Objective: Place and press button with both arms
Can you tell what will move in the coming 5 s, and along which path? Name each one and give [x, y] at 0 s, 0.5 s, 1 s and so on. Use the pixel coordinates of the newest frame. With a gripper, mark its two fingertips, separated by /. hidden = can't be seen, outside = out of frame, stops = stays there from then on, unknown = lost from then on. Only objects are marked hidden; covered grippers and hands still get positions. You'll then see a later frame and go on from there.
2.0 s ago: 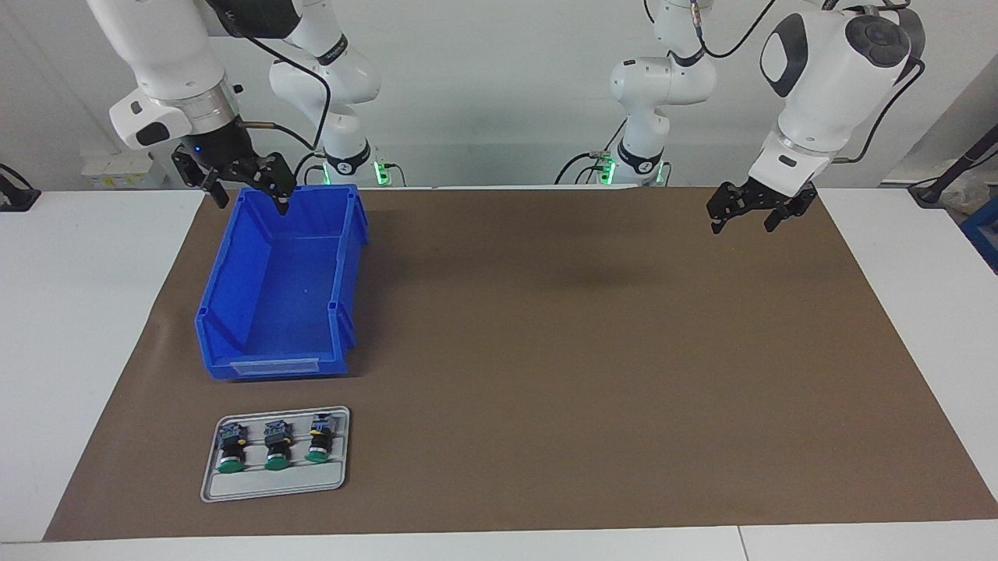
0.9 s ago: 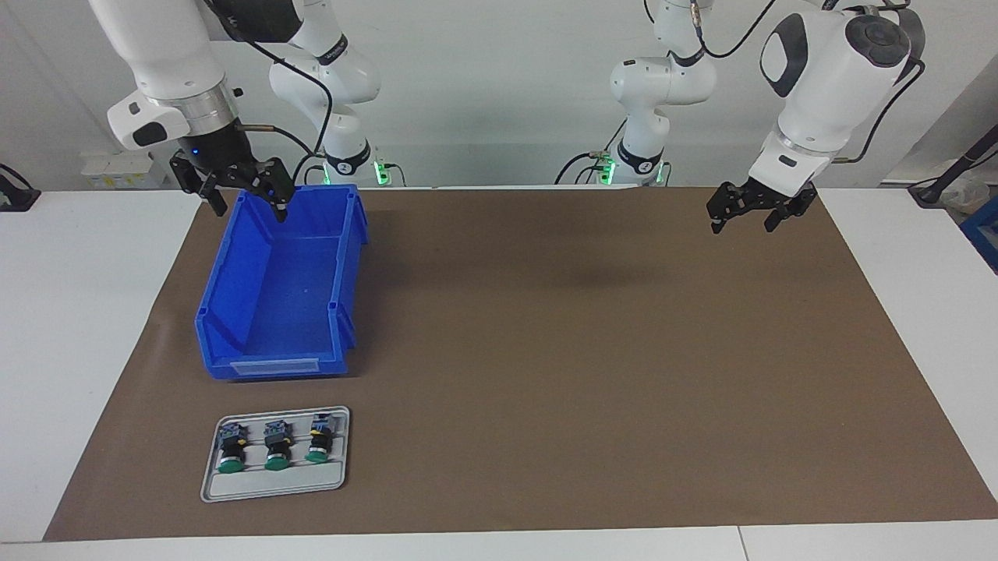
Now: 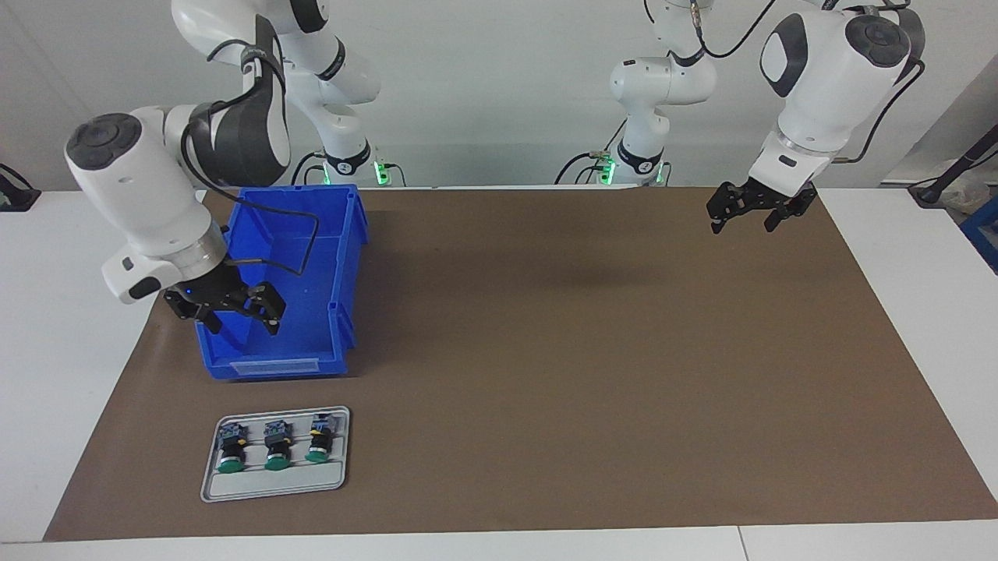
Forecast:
green-capped push button: [278, 446] [278, 446] [278, 446] [278, 446] [278, 446] [292, 431] [318, 406] [407, 371] [481, 337] [526, 317] [543, 308]
robot's right gripper: [220, 331]/[274, 331] [232, 385]/[282, 380] [239, 434]/[286, 428] [250, 446]/[292, 440] [264, 444]/[291, 440] [259, 438]/[283, 436] [306, 394]/[325, 403] [411, 359]/[422, 376] [487, 326]/[494, 343] [533, 311]/[537, 327] [546, 301]/[550, 316]

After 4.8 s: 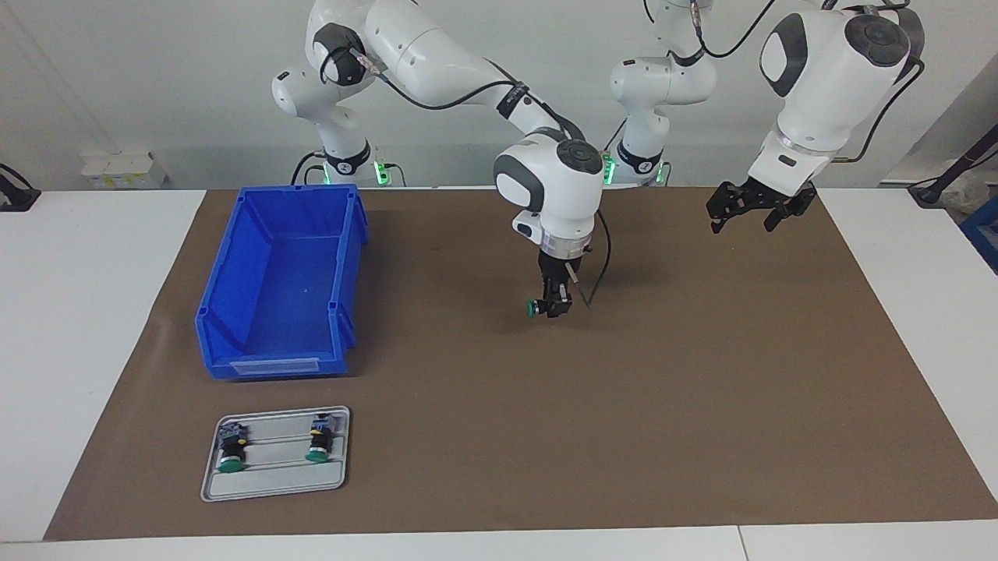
robot's left gripper: [719, 229]/[768, 226] [719, 229]/[768, 226] [719, 229]/[768, 226] [700, 229]/[751, 229] [680, 226]/[732, 242] [666, 216]/[694, 252] [675, 215]/[695, 253] [639, 225]/[655, 259] [548, 255]/[563, 282] [532, 274]/[549, 302] [521, 295]/[538, 324]
robot's right gripper: [547, 301]/[551, 316] [540, 304]/[543, 319] [535, 295]/[540, 324] [505, 288]/[513, 322] [432, 260]/[445, 295] [354, 217]/[382, 245] [267, 209]/[312, 225] [231, 200]/[285, 207] [210, 208]/[266, 212] [213, 207]/[269, 211] [220, 208]/[276, 211]

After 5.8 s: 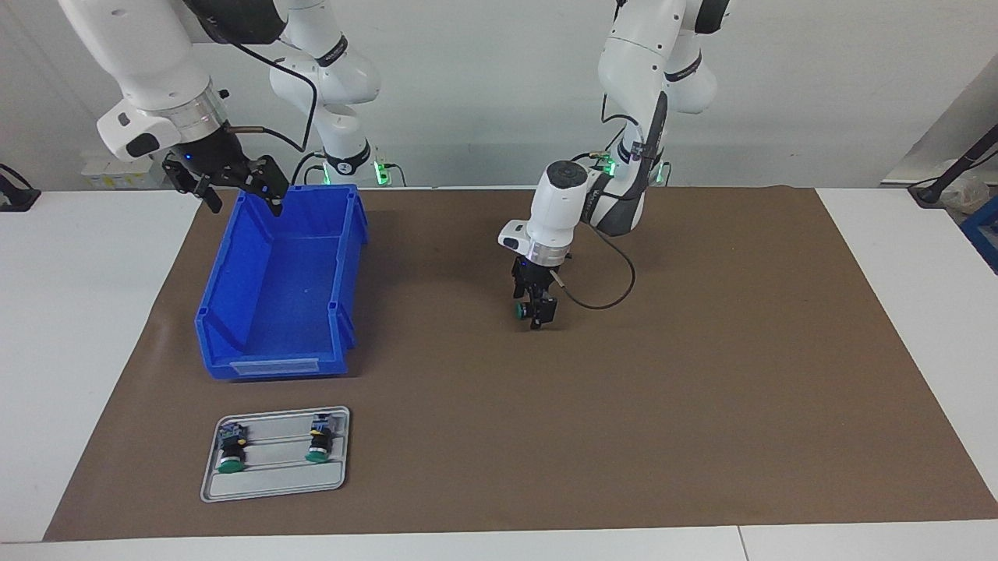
green-capped push button: [535, 309] [535, 309] [535, 309] [535, 310] [535, 310] [535, 310] [540, 307] [554, 304] [564, 299] [582, 299] [598, 305]
robot's left gripper: [516, 299]/[533, 328] [516, 299]/[533, 328] [516, 303]/[529, 326] [519, 312]/[527, 325] [520, 314]/[527, 324] [519, 315]/[526, 325] [525, 309]/[532, 320] [542, 305]/[548, 317] [555, 299]/[559, 312] [572, 296]/[576, 310] [588, 298]/[593, 313]

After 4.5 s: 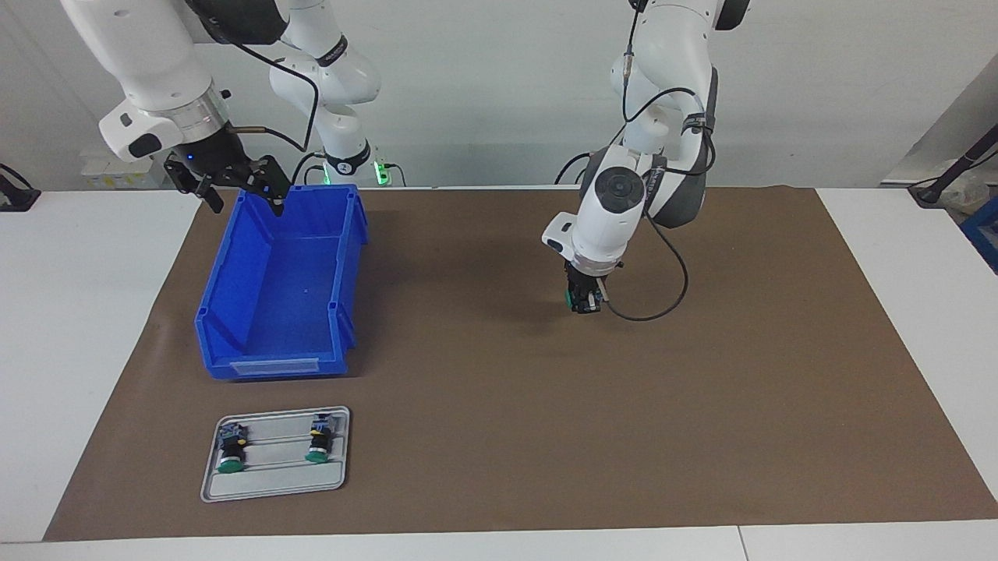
green-capped push button: [582, 299] [598, 304] [604, 311] [599, 312] [594, 309] [589, 305] [585, 299] [576, 295] [574, 286] [582, 277] [591, 270]
robot's left gripper: [572, 296]/[576, 310] [588, 298]/[593, 313] [590, 308]/[596, 322] [585, 309]/[592, 323] [582, 306]/[589, 320] [575, 302]/[583, 315] [571, 298]/[579, 311] [564, 295]/[572, 308] [561, 284]/[568, 296] [569, 271]/[575, 284] [585, 265]/[592, 278]

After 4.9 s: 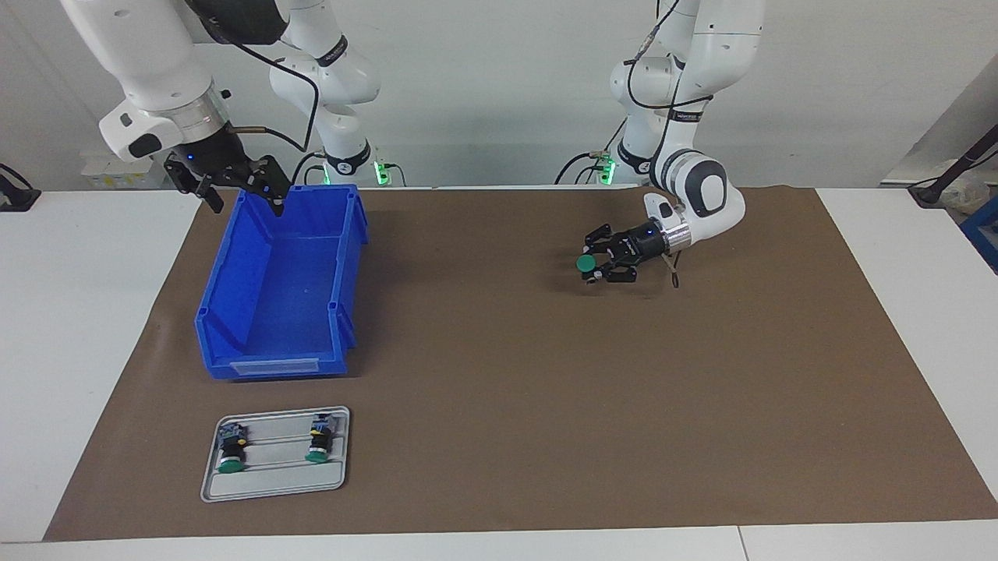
green-capped push button: [589, 270] [596, 273] [578, 270] [559, 267] [553, 268] [552, 271] stops
robot's left gripper: [578, 265]/[585, 278] [586, 270]/[593, 282] [581, 264]/[588, 276] [549, 263]/[556, 275] [538, 267]/[545, 279] [540, 271]/[549, 285] [540, 266]/[555, 290] [535, 257]/[553, 288] [539, 259]/[556, 289] [577, 271]/[595, 300] [646, 283]/[670, 314]

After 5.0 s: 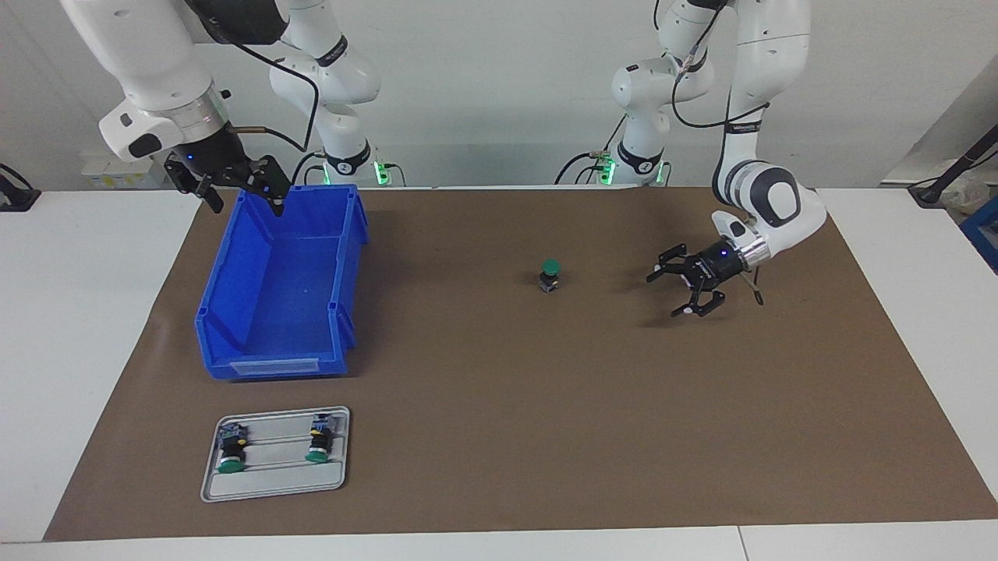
robot's left gripper: [651, 282]/[674, 315] [698, 256]/[722, 298] [676, 222]/[715, 259] [683, 217]/[739, 228] [760, 220]/[816, 219] [744, 226]/[795, 228] [741, 224]/[793, 226] [744, 224]/[795, 225] [731, 225]/[778, 228] [673, 230]/[676, 230] [583, 250]/[583, 250]

